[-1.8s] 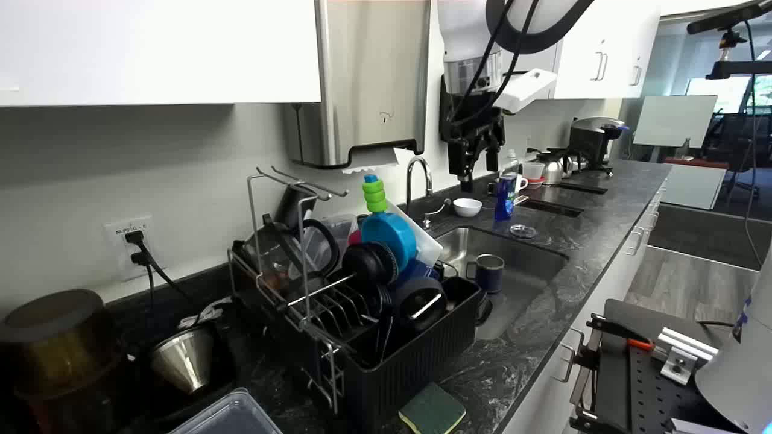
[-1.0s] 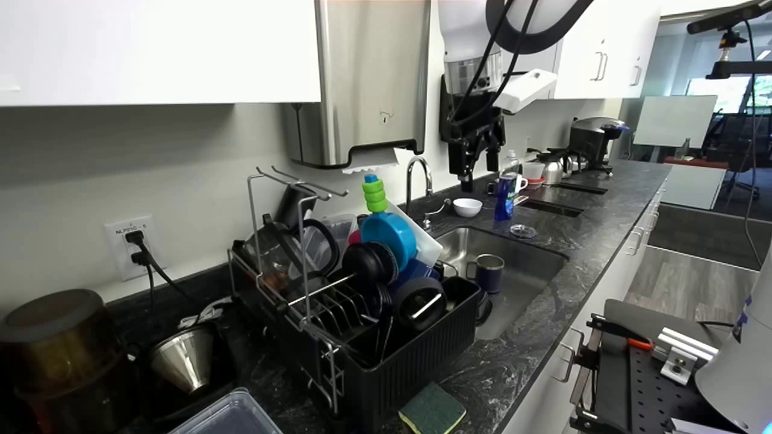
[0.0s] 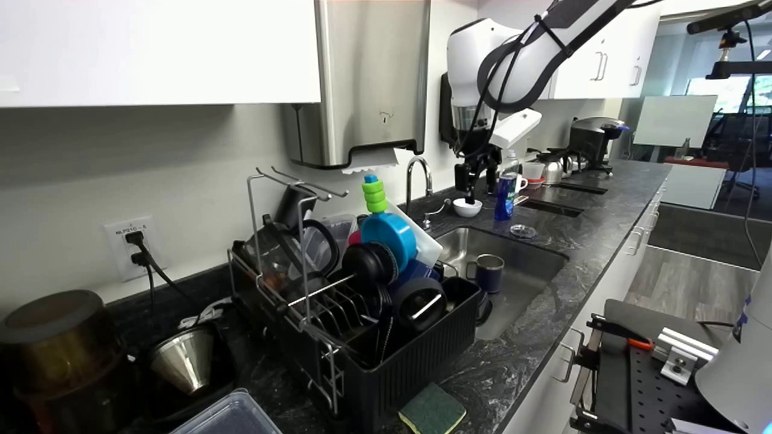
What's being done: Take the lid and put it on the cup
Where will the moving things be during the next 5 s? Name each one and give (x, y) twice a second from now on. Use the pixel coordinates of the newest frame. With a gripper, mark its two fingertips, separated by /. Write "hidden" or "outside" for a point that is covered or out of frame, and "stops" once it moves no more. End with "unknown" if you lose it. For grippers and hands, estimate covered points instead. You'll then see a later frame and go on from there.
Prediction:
gripper: (489, 184)/(470, 202) (498, 182)/(483, 201) (509, 185)/(496, 202) (521, 191)/(510, 209) (520, 191)/(508, 208) (518, 194)/(506, 212) (519, 197)/(508, 215) (523, 200)/(512, 216) (524, 205)/(514, 222) (526, 208)/(518, 225) (526, 213)/(519, 230)

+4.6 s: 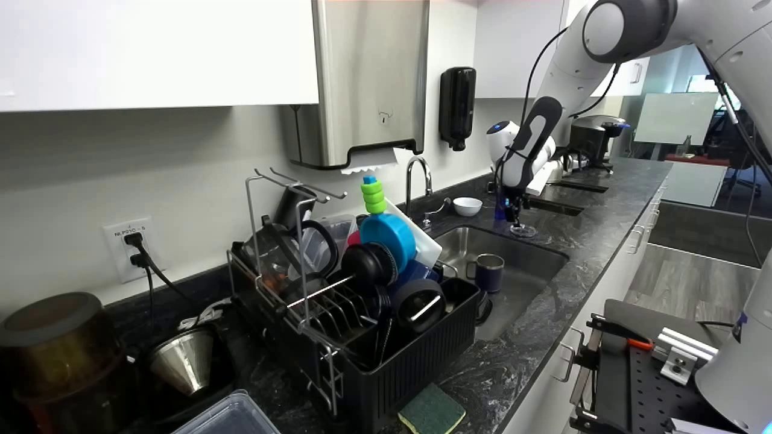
gripper: (526, 209)/(518, 226) (526, 214)/(519, 231) (524, 218)/(517, 235) (524, 222)/(517, 239) (524, 222)/(517, 239) (524, 226)/(517, 243) (524, 228)/(518, 244) (521, 231)/(518, 238) stops

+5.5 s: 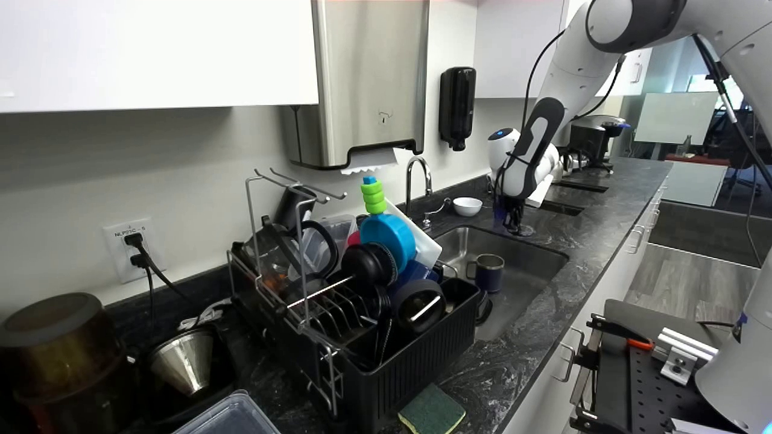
clear round plastic lid: (521, 230) (513, 235) (509, 236) (506, 238) (503, 239) (503, 238) (497, 236) (489, 237) (492, 246) (490, 252) (490, 253)
gripper: (518, 232)/(517, 234) (510, 236)/(509, 238) (502, 240)/(501, 242) (501, 240)/(500, 242) (501, 240)/(500, 242) (501, 240)/(500, 242) (496, 238)/(495, 240) (486, 239)/(485, 241) (491, 249)/(490, 251) (489, 255)/(489, 257) (489, 256)/(489, 258)

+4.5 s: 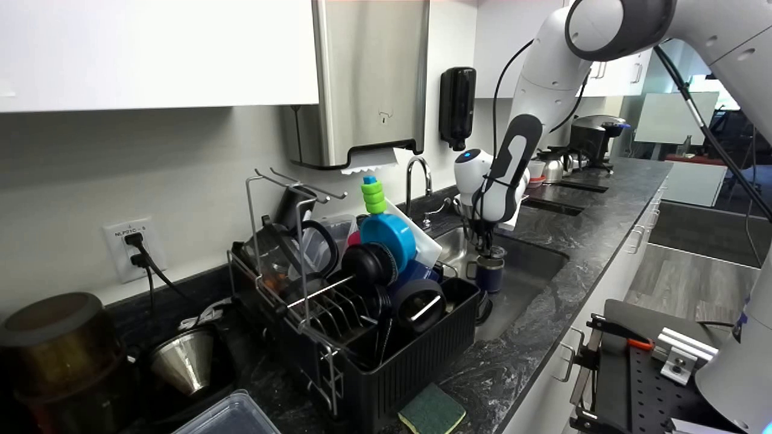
gripper: (489, 255)/(489, 257) (489, 256)/(489, 258) (489, 257)/(488, 259) (489, 256)/(489, 259) (491, 261)/(490, 263) (488, 262)/(488, 264) (488, 259)/(487, 266) (488, 251)/(486, 268) (488, 236)/(485, 255) (492, 234)/(490, 249) (497, 237)/(494, 247)

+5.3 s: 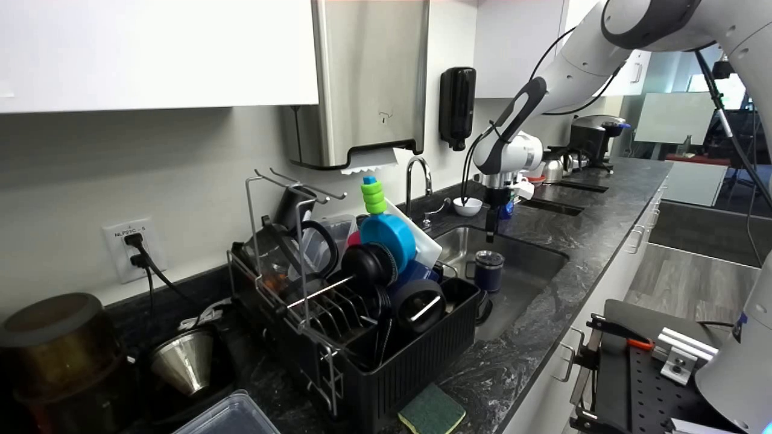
gripper: (494, 233)/(491, 242) (491, 237)/(488, 243) (489, 247)/(488, 249) (486, 249)/(486, 249) (486, 253)/(486, 253) (486, 257)/(486, 257) (482, 256)/(482, 256) (480, 255)/(480, 255) (479, 257)/(479, 257) (479, 257)/(479, 257) (491, 251)/(490, 251)

